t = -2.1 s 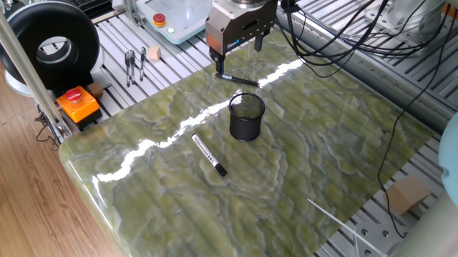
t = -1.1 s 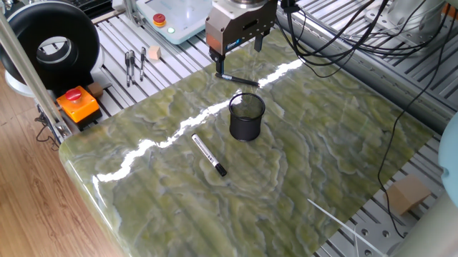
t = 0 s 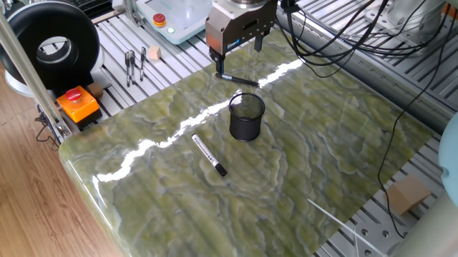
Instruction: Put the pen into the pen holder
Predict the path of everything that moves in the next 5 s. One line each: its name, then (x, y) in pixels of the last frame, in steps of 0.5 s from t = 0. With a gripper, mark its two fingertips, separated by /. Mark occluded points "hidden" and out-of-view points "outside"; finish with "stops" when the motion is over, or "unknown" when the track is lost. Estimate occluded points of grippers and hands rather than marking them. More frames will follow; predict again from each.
gripper: (222, 69)/(258, 49) (222, 69)/(258, 49) (222, 69)/(258, 49) (230, 55)/(233, 54) (221, 49)/(224, 49) (216, 54)/(219, 53) stops

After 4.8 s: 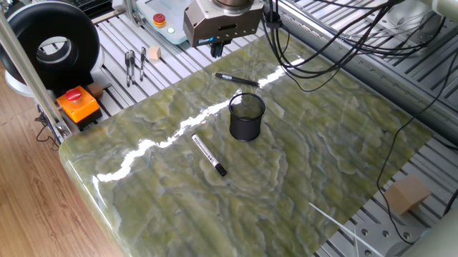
gripper: (215, 53)/(218, 53) (216, 53)/(219, 52) (220, 54)/(222, 53) (222, 55)/(225, 55) (221, 55)/(223, 54) (205, 41)/(208, 41) (191, 44)/(194, 43) (185, 77)/(187, 77) (194, 104)/(197, 103) (204, 116)/(206, 115) (206, 119)/(208, 118)

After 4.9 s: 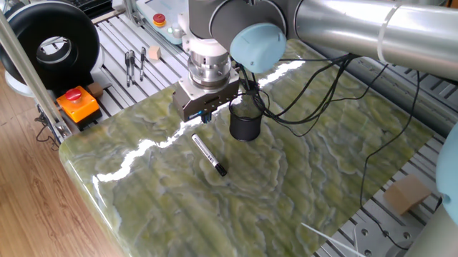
black mesh pen holder: (246, 117) (246, 117) (246, 117) (246, 117) (246, 117) (246, 117) (248, 115) (261, 114) (268, 113) stops
gripper: (206, 119)/(208, 118) (208, 119)/(210, 118) (210, 115)/(213, 114) (205, 117)/(207, 116) (201, 119)/(204, 118) (196, 118)/(199, 117) (199, 130)/(202, 129) (207, 145)/(210, 144) (212, 154)/(215, 153) (213, 161)/(216, 160) (217, 161)/(219, 160)

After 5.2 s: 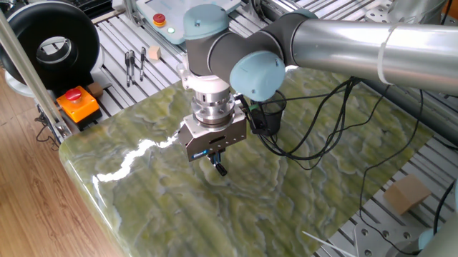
white marker with black cap: (209, 155) (209, 153) (210, 153) (210, 153) (210, 153) (210, 153) (209, 153) (208, 153) (207, 152) (207, 149) (205, 142)
gripper: (216, 161)/(218, 160) (213, 160)/(215, 159) (210, 161)/(218, 158) (211, 161)/(218, 157) (214, 160)/(222, 156) (213, 161)/(221, 157) (213, 163)/(221, 159) (215, 161)/(218, 160) (213, 159)/(215, 158) (212, 158)/(214, 157) (211, 152)/(214, 151)

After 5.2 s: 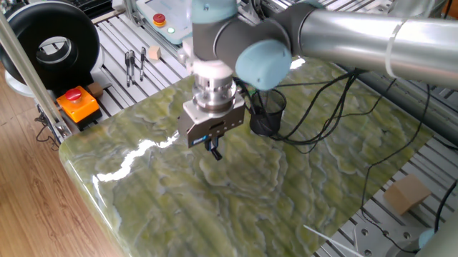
white marker with black cap: (205, 138) (211, 126) (217, 112) (215, 109) (212, 107) (213, 103) (216, 97) (224, 86) (234, 78) (236, 70) (238, 63)
gripper: (212, 146)/(214, 145) (220, 131)/(222, 130) (224, 120)/(227, 119) (222, 117)/(225, 116) (219, 115)/(222, 114) (221, 109)/(223, 108) (223, 107)/(225, 106) (229, 93)/(231, 92) (244, 86)/(246, 84) (247, 81)/(249, 80) (246, 71)/(248, 70)

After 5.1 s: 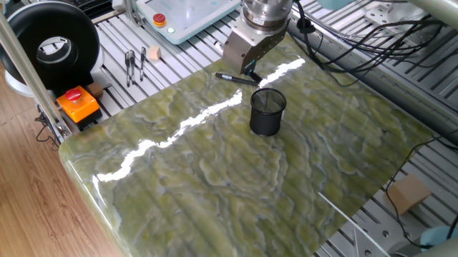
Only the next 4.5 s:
white marker with black cap: (238, 61) (235, 59) (232, 56) (232, 57) (237, 65) (242, 73) (244, 76) (246, 80) (249, 83) (250, 84)
gripper: (248, 69)/(250, 68) (252, 69)/(253, 67) (243, 63)/(244, 61) (236, 65)/(238, 63) (242, 74)/(244, 73) (251, 82)/(252, 80) (256, 87)/(258, 86) (254, 88)/(255, 87) (257, 90)/(259, 88) (259, 90)/(260, 89)

